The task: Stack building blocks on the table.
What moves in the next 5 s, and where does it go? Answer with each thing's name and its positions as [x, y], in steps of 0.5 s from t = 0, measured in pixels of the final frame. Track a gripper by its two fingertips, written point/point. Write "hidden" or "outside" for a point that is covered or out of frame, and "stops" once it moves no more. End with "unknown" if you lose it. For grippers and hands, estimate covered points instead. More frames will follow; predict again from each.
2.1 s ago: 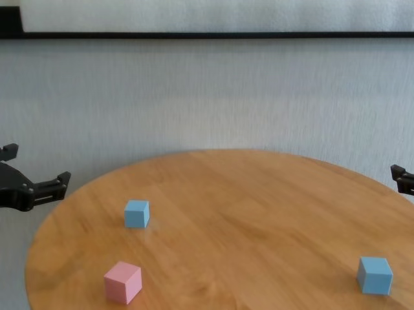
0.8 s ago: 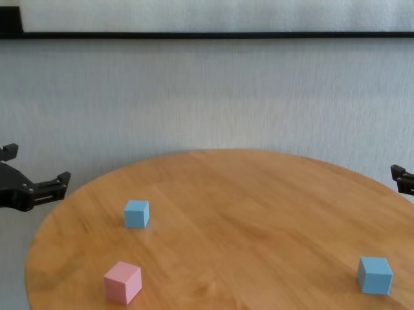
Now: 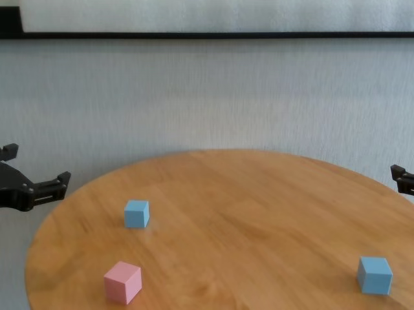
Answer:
robot's left gripper: [18, 144]/[66, 170] [36, 171]/[79, 197] [63, 220]/[102, 246] [77, 240]/[117, 263] [87, 238]/[128, 261] [92, 240]/[134, 262] [99, 248]/[140, 270] [103, 253]/[144, 275] [101, 257]/[142, 277] [97, 261]/[138, 282] [97, 262]/[138, 283]

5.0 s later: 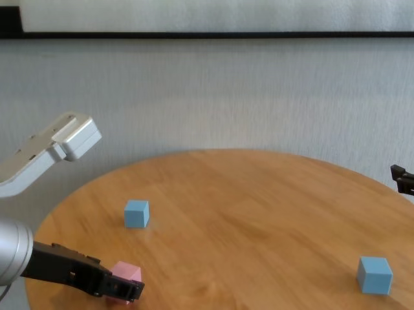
pink cube: [123, 282] [122, 281] [136, 276] [149, 271] [162, 265] [194, 276] [210, 280] [212, 272] stops
robot's left gripper: [97, 262]/[138, 283] [100, 263]/[136, 282] [106, 265]/[130, 278] [120, 257]/[136, 267] [159, 253]/[172, 266] [193, 264]/[204, 279] [206, 266]/[217, 281] [210, 261]/[221, 276] stops

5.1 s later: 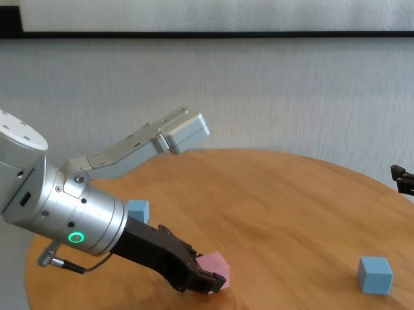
pink cube: [212, 273] [212, 277] [211, 282] stops
robot's left gripper: [210, 261]/[221, 275] [209, 258]/[224, 278] [202, 234]/[227, 260] [168, 172]/[203, 189] [102, 127]/[142, 135] [64, 118]/[107, 124] [60, 119]/[103, 124] [63, 119]/[106, 125] stops
robot's right gripper: [389, 169]/outside [389, 169]/outside [389, 169]/outside [389, 169]/outside [389, 169]/outside [389, 169]/outside [381, 183]/outside [361, 208]/[408, 195] [342, 229]/[394, 220] [340, 249]/[395, 242] [344, 265]/[400, 259]

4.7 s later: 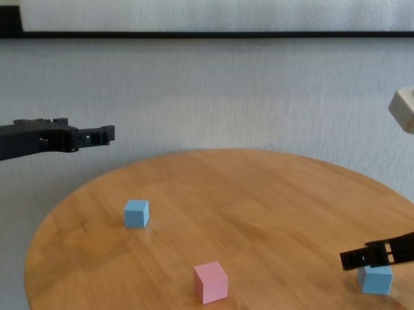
blue cube: [375, 275] [375, 275] [375, 275] [375, 275] [379, 274] [382, 274] [361, 260] [301, 240] [253, 244] [224, 253] [213, 262]
robot's right gripper: [342, 256]/[398, 250] [344, 268]/[400, 262] [342, 268]/[399, 263] [346, 267]/[396, 263] [356, 267]/[387, 264] [361, 266]/[382, 264] [336, 248]/[355, 245] [281, 237]/[298, 230] [231, 241]/[248, 233] [205, 251]/[222, 241] [194, 258]/[212, 249]

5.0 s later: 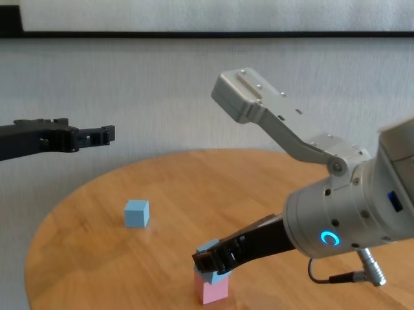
robot's left gripper: [65, 120]/[108, 126] [65, 120]/[108, 126] [65, 120]/[108, 126] [65, 120]/[108, 126] [65, 120]/[108, 126] [65, 120]/[108, 126] [65, 120]/[108, 126] [65, 120]/[108, 126] [65, 120]/[108, 126] [66, 120]/[109, 127] [77, 130]/[118, 137]
robot's right gripper: [194, 258]/[212, 249] [193, 256]/[210, 247] [194, 257]/[211, 248] [194, 257]/[211, 248] [191, 259]/[214, 247] [183, 262]/[221, 242] [184, 223]/[233, 202] [233, 144]/[285, 127] [285, 110]/[340, 95] [301, 121]/[356, 106] [302, 122]/[357, 107]

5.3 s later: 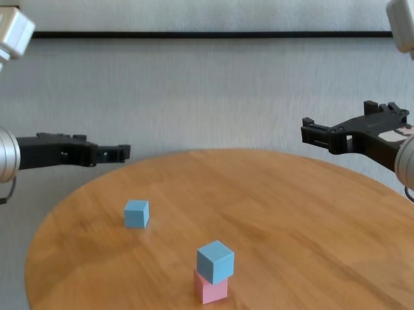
blue cube: [136, 214] [136, 214] [136, 214] [136, 214] [136, 214] [136, 214] [136, 214] [137, 214] [138, 214] [138, 200] [138, 186]
robot's left gripper: [80, 142]/[121, 150] [93, 165]/[133, 172] [115, 176]/[153, 185] [118, 187]/[155, 196] [119, 197]/[155, 204] [120, 200]/[156, 209] [120, 199]/[156, 209] [122, 199]/[156, 209] [127, 201]/[151, 207] [131, 200]/[147, 204] [128, 179]/[142, 184]

